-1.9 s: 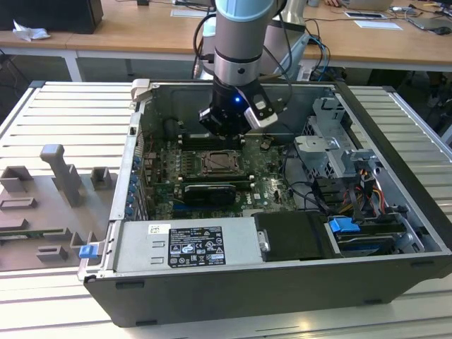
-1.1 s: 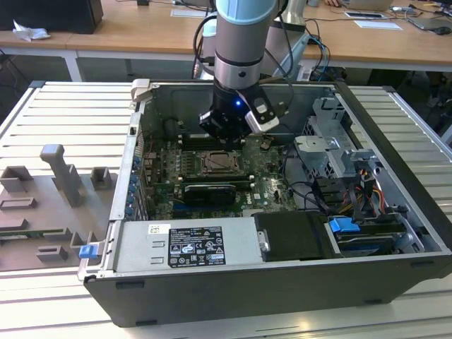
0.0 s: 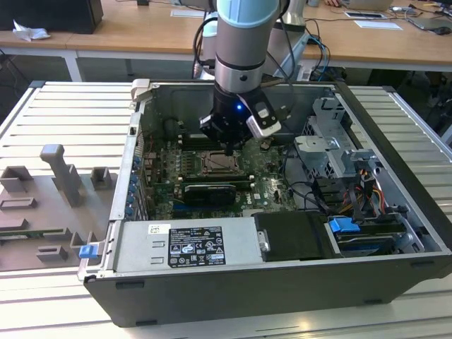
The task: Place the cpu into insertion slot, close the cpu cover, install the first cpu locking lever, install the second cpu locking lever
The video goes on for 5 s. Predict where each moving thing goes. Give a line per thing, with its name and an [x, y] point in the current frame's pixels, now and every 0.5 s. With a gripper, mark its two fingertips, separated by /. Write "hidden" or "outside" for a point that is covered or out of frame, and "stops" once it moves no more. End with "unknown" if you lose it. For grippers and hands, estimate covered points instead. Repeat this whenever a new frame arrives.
gripper: [229, 154]/[229, 154] [230, 156]/[229, 157] [230, 157]/[230, 157] [230, 159]/[230, 159] [231, 162]/[231, 162] [231, 164]/[231, 164] [231, 164]/[231, 164] [232, 166]/[231, 166] [232, 168]/[232, 168] [229, 166]/[229, 166] [219, 167]/[219, 167]

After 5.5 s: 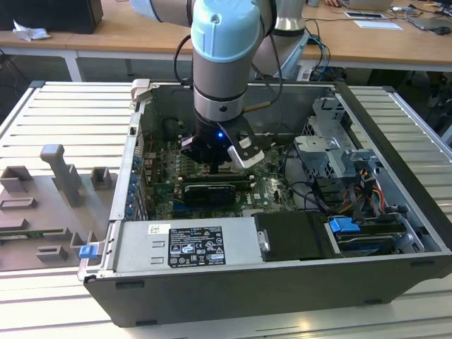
gripper: [215, 172]/[214, 172] [214, 172]/[214, 172] [212, 172]/[211, 172] [207, 172]/[206, 172] [205, 172]/[204, 172] stops

